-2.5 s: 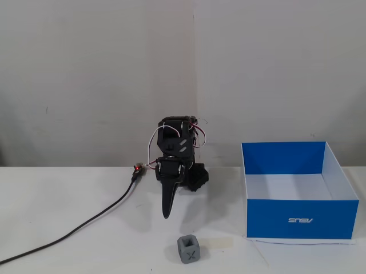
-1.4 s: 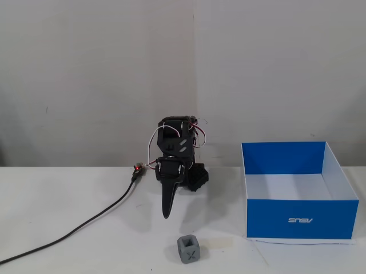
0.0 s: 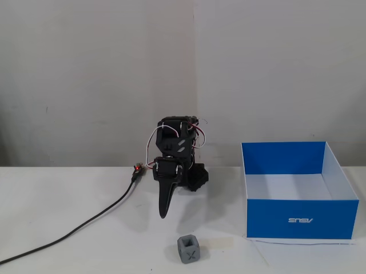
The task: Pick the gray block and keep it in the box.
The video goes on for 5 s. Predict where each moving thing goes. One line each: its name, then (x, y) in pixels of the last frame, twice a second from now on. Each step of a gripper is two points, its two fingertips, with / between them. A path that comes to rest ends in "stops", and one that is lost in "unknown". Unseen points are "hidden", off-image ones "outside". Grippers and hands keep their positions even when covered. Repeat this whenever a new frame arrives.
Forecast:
gray block: (189, 249) (189, 249) (189, 249) (189, 249) (189, 249) (189, 249) (189, 249) (189, 250) (189, 248) (188, 246) (200, 232)
gripper: (166, 217)/(166, 217) (169, 208)/(169, 208) (171, 209)/(171, 209) (174, 219)/(175, 221) (180, 223)/(186, 235) (182, 229)/(191, 246) (184, 239)/(193, 257) (185, 248)/(192, 262) (187, 248)/(194, 261) (188, 248)/(193, 257) (187, 240)/(191, 246)

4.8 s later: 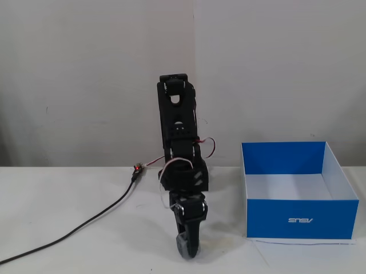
gray block: (188, 245) (220, 213) (252, 181) (278, 154) (288, 144) hidden hidden hidden hidden hidden hidden
gripper: (188, 247)/(192, 255) (199, 220)/(205, 223) (244, 186)/(253, 186) (281, 158)/(294, 155) (286, 152)/(304, 147) (273, 160)/(276, 159) (228, 176)/(228, 176) (178, 197)/(178, 197) (167, 210)/(167, 210) (168, 216)/(168, 216) (166, 218)/(166, 218)

